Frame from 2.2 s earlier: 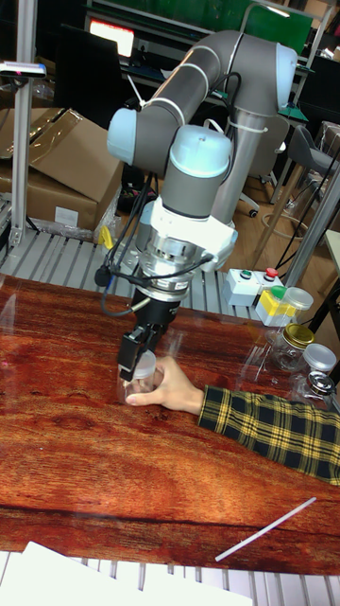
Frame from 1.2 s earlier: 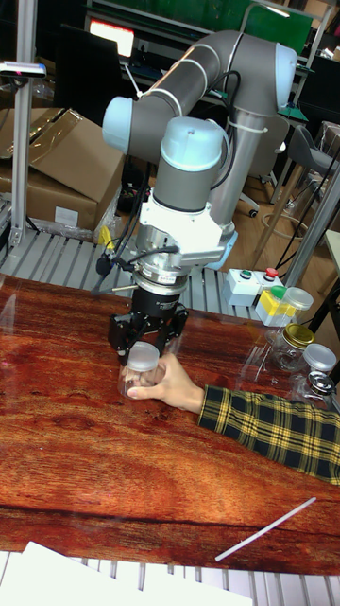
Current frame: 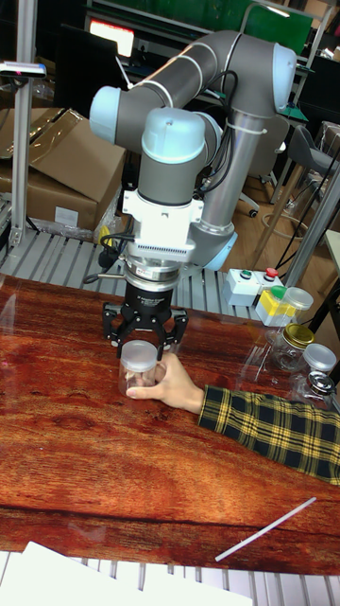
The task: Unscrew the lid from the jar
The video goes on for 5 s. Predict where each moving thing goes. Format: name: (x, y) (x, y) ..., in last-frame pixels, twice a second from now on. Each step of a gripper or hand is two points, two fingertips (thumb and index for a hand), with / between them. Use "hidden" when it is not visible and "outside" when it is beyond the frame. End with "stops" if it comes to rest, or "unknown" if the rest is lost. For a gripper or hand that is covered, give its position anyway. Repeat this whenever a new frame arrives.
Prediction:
translucent plastic lid: (139, 355) (139, 358) (138, 362) (138, 363) (139, 363) (141, 363) (141, 361) (141, 360) (142, 363) (142, 362) (140, 359)
clear plastic jar: (138, 374) (137, 377) (136, 381) (136, 382) (136, 382) (137, 382) (137, 380) (138, 379) (139, 381) (139, 380) (138, 378)
black two-finger gripper: (119, 357)/(159, 359) (118, 360)/(159, 363) (118, 363)/(159, 367) (118, 366)/(158, 367) (120, 368)/(159, 364) (122, 370)/(159, 361) (124, 369)/(157, 356) (128, 370)/(154, 353) (133, 374)/(152, 353) (133, 374)/(149, 351) (129, 371)/(146, 347)
human hand: (126, 392)/(126, 373) (126, 396)/(125, 376) (126, 399)/(123, 380) (126, 401)/(123, 381) (126, 401)/(122, 381) (127, 401)/(122, 380) (127, 398)/(123, 378) (127, 397)/(123, 376) (127, 398)/(123, 376) (127, 397)/(124, 376) (127, 394)/(125, 375)

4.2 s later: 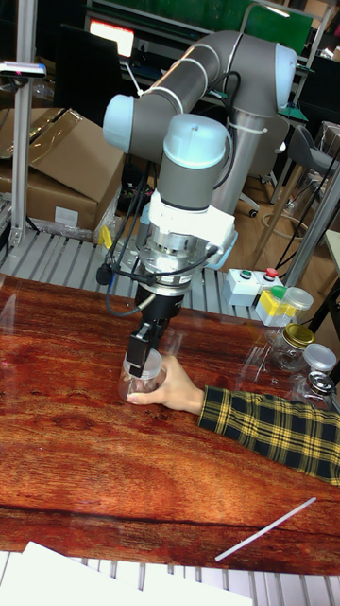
translucent plastic lid: (143, 364) (141, 361) (140, 358) (139, 359) (138, 359) (138, 359) (138, 358) (139, 356) (139, 357) stops
clear plastic jar: (139, 382) (138, 379) (138, 377) (137, 377) (137, 377) (137, 378) (137, 376) (138, 375) (137, 376) stops
black two-finger gripper: (135, 375)/(151, 353) (131, 372)/(148, 349) (127, 370)/(144, 346) (126, 367)/(152, 349) (124, 364)/(159, 352) (123, 362)/(167, 355) (121, 361)/(164, 355) (120, 360)/(162, 356) (119, 361)/(161, 358) (119, 363)/(160, 359) (120, 364)/(159, 359)

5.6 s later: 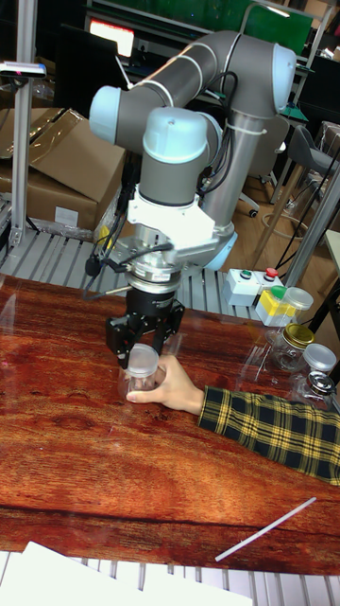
black two-finger gripper: (124, 367)/(157, 355) (129, 370)/(155, 354) (135, 373)/(153, 353) (138, 375)/(151, 352) (132, 370)/(154, 352) (125, 366)/(157, 353) (121, 363)/(160, 354) (123, 363)/(164, 359) (121, 362)/(162, 360) (120, 363)/(160, 361) (122, 368)/(160, 361)

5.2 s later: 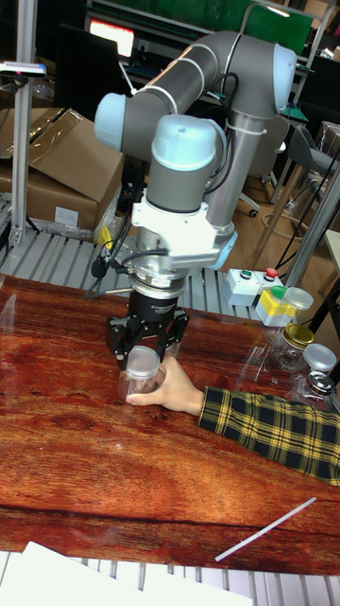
black two-finger gripper: (122, 370)/(160, 362) (128, 376)/(156, 359) (133, 380)/(152, 356) (136, 381)/(150, 356) (138, 382)/(148, 355) (131, 371)/(153, 350) (125, 360)/(158, 345) (122, 357)/(162, 348) (123, 358)/(164, 354) (120, 361)/(161, 357) (118, 363)/(158, 361)
human hand: (126, 399)/(124, 378) (126, 402)/(123, 380) (126, 405)/(122, 381) (126, 405)/(122, 382) (126, 405)/(122, 382) (126, 400)/(125, 379) (125, 395)/(127, 375) (126, 392)/(129, 373) (126, 391)/(129, 372) (125, 395)/(126, 374) (123, 398)/(123, 375)

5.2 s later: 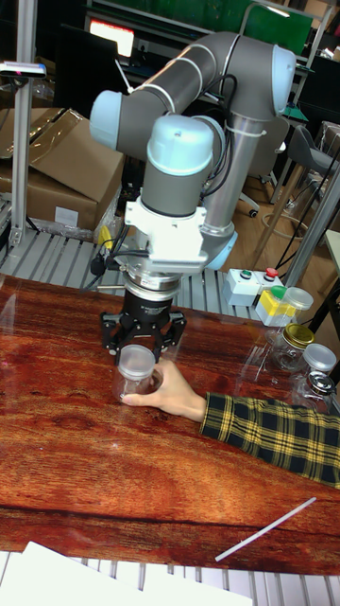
translucent plastic lid: (137, 362) (139, 363) (142, 365) (143, 366) (143, 368) (143, 368) (142, 367) (142, 367) (142, 366) (143, 364) (144, 363)
clear plastic jar: (133, 380) (135, 381) (137, 383) (138, 384) (140, 386) (140, 386) (139, 386) (138, 385) (138, 384) (139, 383) (140, 382)
black two-finger gripper: (117, 364)/(157, 363) (121, 369)/(155, 360) (126, 374)/(154, 358) (129, 377)/(152, 357) (132, 380)/(150, 357) (132, 381)/(149, 357) (130, 380)/(150, 357) (128, 378)/(150, 357) (126, 376)/(152, 357) (124, 373)/(154, 358) (122, 371)/(157, 358)
human hand: (123, 399)/(122, 375) (125, 399)/(119, 373) (128, 400)/(117, 371) (130, 401)/(116, 366) (134, 403)/(114, 359) (134, 404)/(114, 359) (131, 405)/(114, 367) (129, 406)/(115, 375) (128, 406)/(116, 379) (127, 404)/(118, 380) (126, 402)/(120, 380)

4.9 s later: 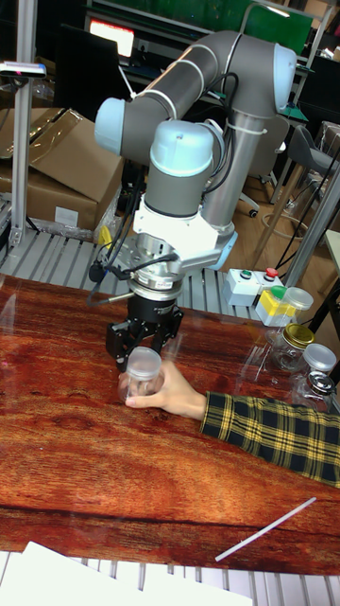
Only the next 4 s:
translucent plastic lid: (144, 363) (143, 364) (142, 366) (146, 368) (151, 370) (150, 371) (149, 372) (146, 369) (143, 366)
clear plastic jar: (140, 382) (139, 383) (139, 386) (141, 386) (144, 387) (143, 389) (142, 390) (141, 387) (139, 385)
black two-finger gripper: (122, 371)/(157, 358) (121, 371)/(158, 361) (121, 372)/(159, 364) (125, 375)/(160, 363) (131, 380)/(160, 361) (134, 383)/(156, 360) (138, 386)/(152, 359) (129, 379)/(153, 358) (121, 373)/(155, 356)
human hand: (126, 402)/(120, 380) (126, 404)/(120, 382) (125, 407)/(121, 384) (127, 407)/(122, 384) (129, 407)/(123, 383) (129, 409)/(122, 385) (129, 410)/(121, 388) (127, 407)/(121, 385) (125, 404)/(122, 383)

